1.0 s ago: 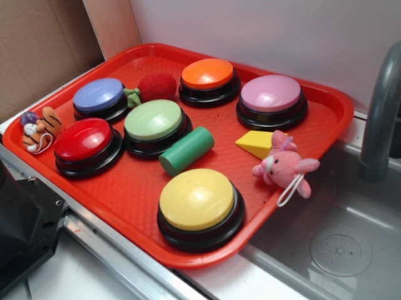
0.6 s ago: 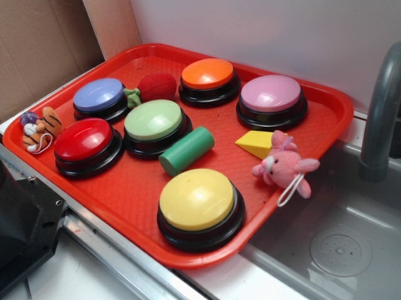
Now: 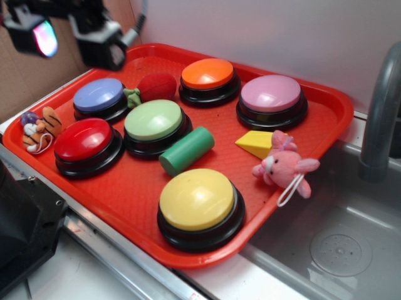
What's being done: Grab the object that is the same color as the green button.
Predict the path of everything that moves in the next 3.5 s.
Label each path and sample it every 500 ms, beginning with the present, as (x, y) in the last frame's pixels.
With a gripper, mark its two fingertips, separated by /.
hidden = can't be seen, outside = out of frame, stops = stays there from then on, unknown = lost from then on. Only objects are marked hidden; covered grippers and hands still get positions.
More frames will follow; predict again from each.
green cylinder: (187, 151) (187, 151) (185, 151) (180, 144) (180, 144) (179, 142) (177, 139) (178, 137)
light green button: (157, 127) (157, 127) (157, 127) (156, 124) (156, 123) (157, 119) (163, 110) (169, 105)
red plush strawberry: (152, 89) (152, 89) (152, 89) (152, 89) (152, 89) (152, 89) (152, 84) (152, 79)
robot's right gripper: (45, 54)/(98, 63) (107, 112)/(161, 118) (136, 149)/(187, 152) (138, 167)/(187, 168) (139, 167)/(185, 170) (141, 156)/(186, 164) (151, 144)/(195, 153) (159, 149)/(192, 158)

